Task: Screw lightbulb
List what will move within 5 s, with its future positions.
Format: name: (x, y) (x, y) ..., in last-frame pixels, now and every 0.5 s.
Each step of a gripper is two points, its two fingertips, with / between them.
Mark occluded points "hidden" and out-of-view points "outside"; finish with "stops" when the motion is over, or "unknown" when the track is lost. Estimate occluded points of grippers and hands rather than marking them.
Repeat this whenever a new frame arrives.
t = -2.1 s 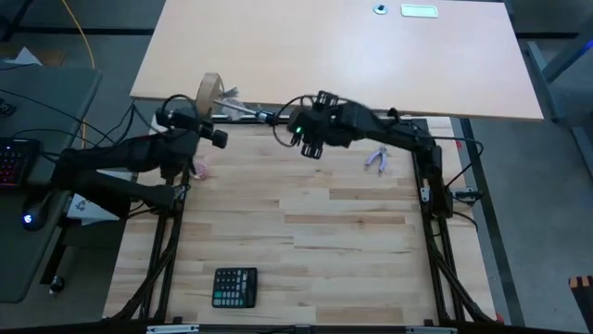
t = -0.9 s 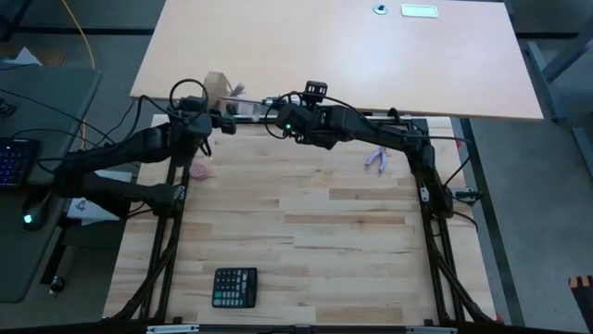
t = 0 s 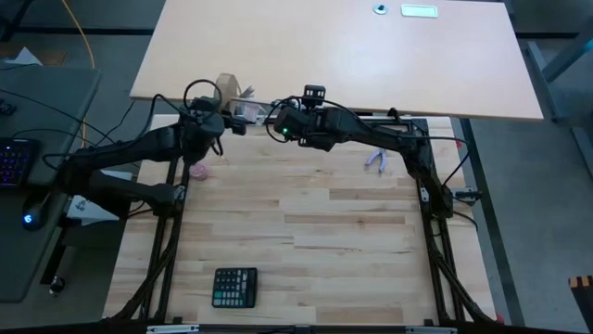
lamp with round wooden base: (242, 96) (242, 95) (240, 98) (238, 102) (237, 107) (240, 107) (240, 107) (238, 108) (234, 106) (236, 115) (216, 103)
white lightbulb: hidden hidden hidden hidden (302, 135) (305, 138) (305, 137) (301, 137) (300, 130) (299, 127) (283, 111)
robot's left gripper: (220, 101)/(228, 103) (220, 99)/(228, 102) (223, 102)/(231, 106) (221, 104)/(229, 108) (217, 105)/(224, 109) (219, 103)/(227, 107) (218, 104)/(226, 108) (218, 104)/(225, 108) (211, 101)/(219, 105) (210, 113)/(217, 115) (188, 97)/(194, 99)
robot's right gripper: (305, 113)/(307, 99) (301, 120)/(304, 105) (300, 130)/(304, 115) (299, 138)/(303, 122) (293, 147)/(296, 132) (289, 146)/(291, 134) (290, 145)/(292, 132) (289, 139)/(292, 121) (285, 135)/(289, 116) (308, 107)/(315, 86) (296, 115)/(301, 94)

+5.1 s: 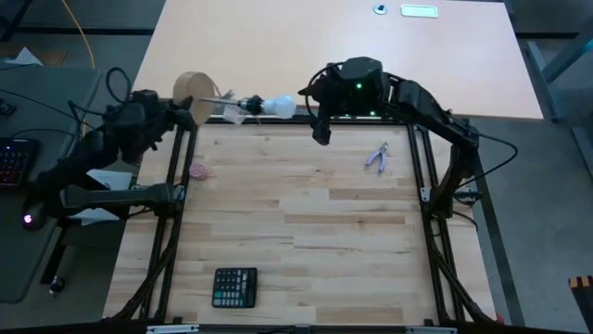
lamp with round wooden base: (211, 99) (207, 93) (209, 95) (212, 95) (210, 90) (204, 79) (206, 69) (206, 68) (206, 68) (203, 68) (191, 72)
white lightbulb: (279, 107) (275, 97) (277, 100) (281, 103) (280, 102) (277, 98) (280, 92) (281, 92) (282, 93) (282, 92) (279, 88)
robot's left gripper: (182, 95)/(189, 96) (178, 89)/(184, 90) (181, 91)/(187, 92) (182, 89)/(189, 91) (180, 84)/(186, 86) (177, 72)/(185, 75) (180, 62)/(189, 66) (180, 62)/(190, 66) (181, 61)/(191, 66) (173, 60)/(183, 64) (148, 60)/(158, 63)
robot's right gripper: (293, 115)/(298, 94) (281, 109)/(287, 87) (277, 109)/(282, 87) (278, 111)/(282, 91) (277, 109)/(282, 92) (274, 102)/(279, 91) (275, 91)/(283, 87) (278, 78)/(284, 87) (284, 80)/(289, 92) (281, 83)/(288, 92) (285, 75)/(292, 78)

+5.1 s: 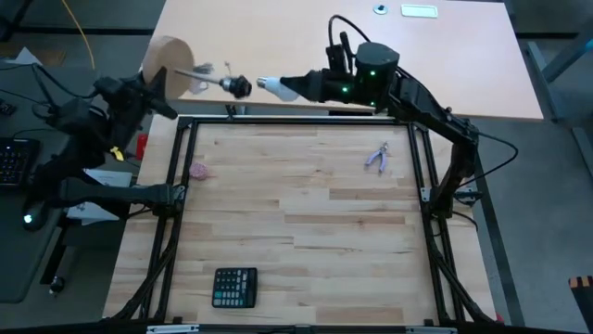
lamp with round wooden base: (189, 72) (190, 78) (204, 80) (201, 78) (205, 80) (204, 78) (205, 78) (206, 77) (206, 75) (204, 73) (197, 72)
white lightbulb: (279, 87) (285, 105) (289, 104) (286, 93) (284, 96) (283, 94) (283, 95) (283, 98) (282, 99) (282, 98) (278, 94)
robot's left gripper: (155, 64)/(163, 68) (158, 70)/(167, 72) (169, 69)/(177, 71) (172, 70)/(180, 72) (171, 68)/(179, 71) (168, 67)/(176, 69) (173, 66)/(181, 69) (177, 68)/(185, 71) (183, 64)/(191, 68) (178, 61)/(186, 65) (164, 60)/(170, 63)
robot's right gripper: (283, 79)/(288, 79) (285, 108)/(289, 93) (288, 111)/(291, 92) (284, 105)/(286, 86) (283, 105)/(284, 87) (282, 103)/(283, 85) (281, 106)/(282, 88) (280, 108)/(281, 89) (278, 109)/(283, 89) (275, 104)/(283, 84) (274, 103)/(281, 82)

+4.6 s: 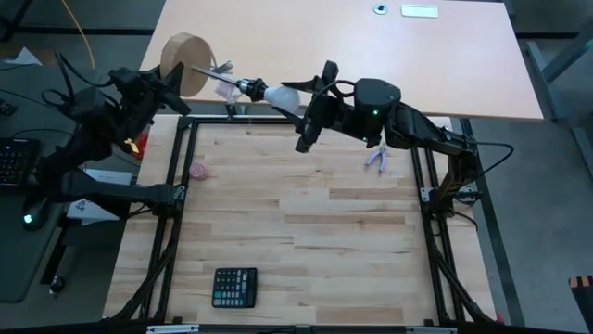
lamp with round wooden base: (204, 72) (196, 71) (196, 71) (199, 72) (207, 79) (208, 91) (207, 120) (203, 167) (203, 211) (208, 218) (213, 217)
white lightbulb: (282, 97) (277, 94) (277, 93) (278, 96) (283, 171) (224, 204) (197, 216) (200, 215) (200, 213) (202, 219) hidden
robot's left gripper: (174, 61)/(182, 64) (165, 60)/(171, 63) (170, 60)/(176, 63) (173, 62)/(181, 65) (175, 62)/(183, 65) (178, 78)/(186, 82) (176, 90)/(184, 94) (192, 150)/(197, 155) (204, 181)/(208, 187) (206, 191)/(212, 196) (197, 202)/(204, 204)
robot's right gripper: (275, 103)/(282, 83) (275, 102)/(282, 81) (274, 102)/(281, 81) (274, 101)/(281, 81) (274, 101)/(281, 81) (286, 116)/(292, 98) (296, 126)/(301, 109) (298, 129)/(303, 114) (300, 131)/(303, 115) stops

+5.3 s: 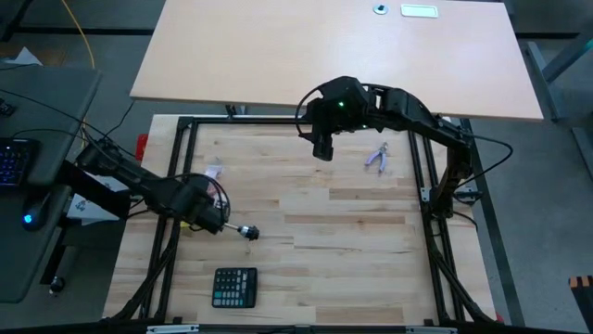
lamp with round wooden base: (215, 216) (227, 207) (260, 199) (246, 156) (208, 130) (195, 124) (190, 119) (186, 115) stops
white lightbulb: hidden (242, 215) (269, 221) (273, 224) (273, 224) (273, 224) (273, 224) (273, 224) (273, 224) (273, 223) (273, 215)
small pink ball: (208, 186) (221, 183) (243, 173) (236, 149) stops
robot's left gripper: (197, 201)/(204, 203) (209, 205)/(216, 206) (244, 189)/(250, 189) (227, 144)/(234, 144) (181, 122)/(185, 120) (170, 117)/(173, 115) (165, 112)/(167, 110) stops
robot's right gripper: (300, 134)/(303, 118) (300, 133)/(302, 117) (304, 133)/(306, 117) (320, 148)/(322, 133) (280, 165)/(281, 151) (269, 195)/(270, 175) (280, 221)/(272, 202) (282, 227)/(270, 211) (281, 225)/(270, 209) (281, 223)/(274, 213) (281, 220)/(276, 209)

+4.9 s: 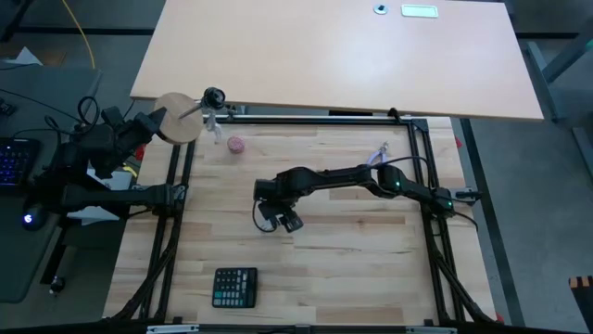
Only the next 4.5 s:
lamp with round wooden base: (187, 115) (183, 113) (194, 110) (196, 105) (198, 102) (200, 101) (202, 100) (202, 99) (202, 97) (208, 99)
white lightbulb: (272, 219) (276, 197) (278, 168) (271, 151) (268, 142) (268, 138) (269, 134) (271, 133) (278, 131) (284, 122)
robot's left gripper: (162, 110)/(164, 108) (156, 107)/(161, 106) (169, 101)/(177, 104) (168, 93)/(176, 97) (172, 90)/(180, 95) (181, 92)/(189, 97) (176, 90)/(184, 94) (177, 90)/(185, 94) (169, 87)/(178, 90) (178, 88)/(187, 90)
robot's right gripper: (281, 220)/(276, 209) (286, 197)/(283, 187) (295, 175)/(297, 169) (277, 154)/(281, 153) (277, 148)/(282, 147) (276, 146)/(281, 145) (273, 140)/(277, 139) (276, 143)/(280, 140) (290, 137)/(294, 131) (291, 122)/(294, 109)

